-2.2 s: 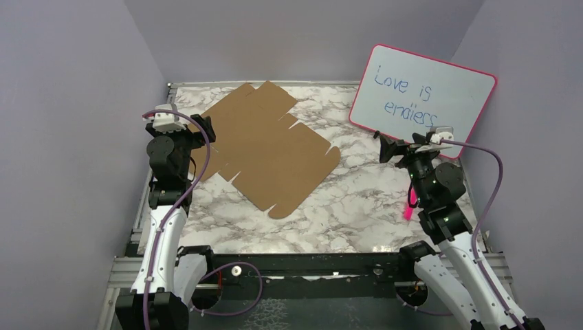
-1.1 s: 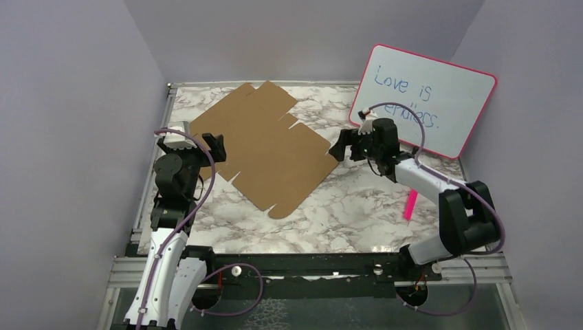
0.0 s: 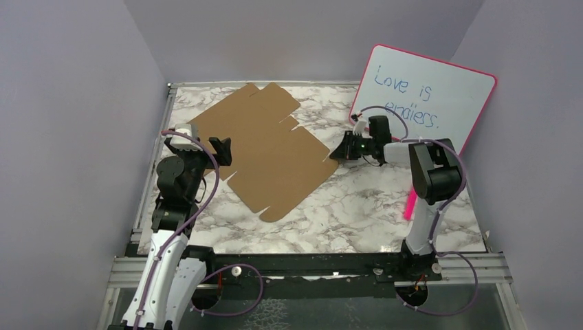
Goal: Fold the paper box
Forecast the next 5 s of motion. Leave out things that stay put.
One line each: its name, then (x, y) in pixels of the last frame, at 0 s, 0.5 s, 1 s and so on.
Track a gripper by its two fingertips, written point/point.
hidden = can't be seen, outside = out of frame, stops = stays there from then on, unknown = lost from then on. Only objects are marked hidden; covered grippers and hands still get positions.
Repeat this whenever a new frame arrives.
brown cardboard box blank: (261, 150) (270, 159) (281, 170) (282, 170) (283, 170) (282, 170) (281, 174) (283, 181) (287, 185) stops
robot's left gripper: (201, 137)/(229, 138) (203, 137)/(231, 138) (205, 139)/(232, 139) (212, 138)/(238, 136) (218, 142)/(243, 141) (215, 142)/(242, 144) (218, 143)/(245, 146) (221, 146)/(247, 148) (220, 136)/(244, 132) (231, 121)/(250, 117) (231, 123)/(246, 118)
robot's right gripper: (331, 156)/(332, 156) (342, 175)/(342, 175) (351, 194)/(354, 195) (349, 167)/(359, 169) (339, 138)/(351, 141) (334, 128)/(344, 131) (339, 140)/(339, 140) (348, 158)/(348, 158) (356, 163)/(358, 163) (347, 147)/(359, 148) (317, 152)/(328, 151)

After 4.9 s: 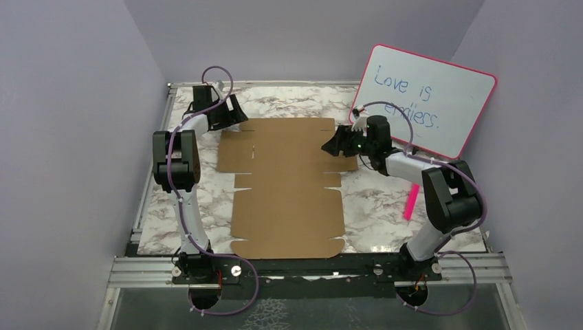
robot's left gripper: (231, 124)/(247, 118) (241, 122)/(247, 119) (246, 126)/(247, 126) (257, 126)/(259, 126) (256, 127)/(263, 127) (237, 126)/(255, 124) (235, 173)/(253, 168) (236, 183)/(254, 176) (238, 181)/(256, 175) (239, 180)/(255, 173) (241, 176)/(257, 169)
robot's right gripper: (323, 147)/(335, 146) (312, 159)/(323, 158) (310, 161)/(322, 159) (310, 162)/(321, 159) (309, 161)/(321, 159) (310, 162)/(322, 159) (309, 173)/(320, 171) (307, 174)/(318, 172) stops

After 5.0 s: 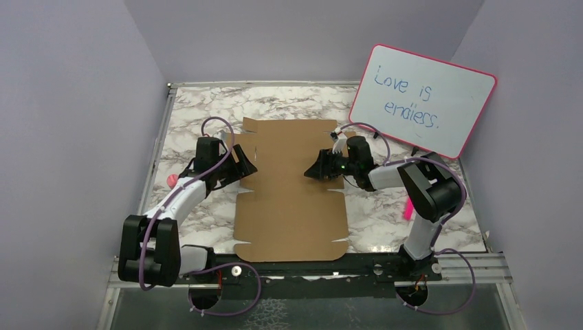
robot's left gripper: (242, 176)/(257, 169) (260, 176)/(276, 171) (235, 171)/(255, 164) (235, 181)/(249, 174) (240, 178)/(247, 174) (256, 180)/(261, 178) (256, 174)/(264, 173) (218, 148)/(231, 145) (217, 151)/(228, 148) (224, 152)/(225, 151) (234, 147)/(234, 147)

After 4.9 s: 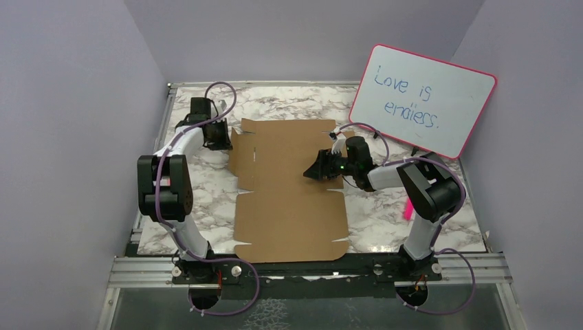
robot's left gripper: (232, 147)/(232, 147) (240, 144)/(240, 144) (256, 139)/(256, 139) (264, 140)/(264, 140) (249, 140)/(254, 142) (246, 123)/(267, 127) (266, 154)/(286, 155) (266, 161)/(286, 161) stops
robot's right gripper: (304, 174)/(314, 171) (304, 174)/(314, 171) (304, 174)/(314, 171) (304, 174)/(314, 171) (304, 175)/(314, 172) (306, 153)/(320, 149) (323, 122)/(340, 121) (319, 118)/(337, 117) (317, 126)/(334, 124) (312, 127)/(328, 126) (313, 123)/(327, 124)

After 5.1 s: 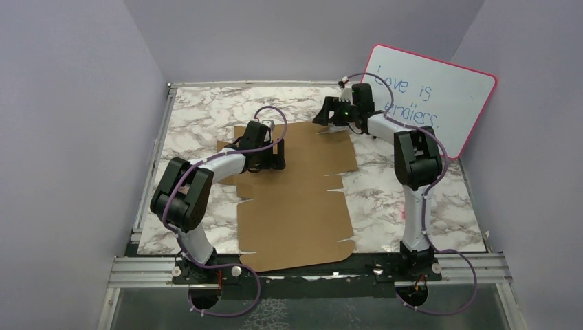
robot's right gripper: (313, 122)/(326, 122) (298, 132)/(311, 131) (295, 136)/(310, 133) (324, 147)/(343, 145) (349, 148)/(364, 151) (348, 155)/(355, 157) (349, 152)/(350, 152) (339, 148)/(339, 148) (321, 149)/(321, 149) (315, 152)/(319, 150) (326, 156)/(344, 150)

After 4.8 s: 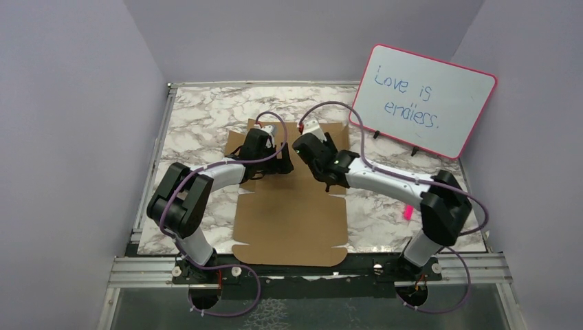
robot's left gripper: (273, 168)/(293, 168) (272, 170)/(293, 170) (272, 181)/(293, 183) (274, 182)/(295, 185) (274, 182)/(295, 184) (273, 177)/(294, 179) (278, 176)/(299, 179) stops
robot's right gripper: (319, 157)/(332, 152) (331, 176)/(350, 172) (331, 186)/(350, 187) (328, 188)/(347, 190) (326, 188)/(344, 189) (318, 180)/(333, 180) (309, 179)/(325, 179) (336, 182)/(355, 185) (337, 179)/(352, 185) (335, 182)/(344, 186) (332, 177)/(340, 179)

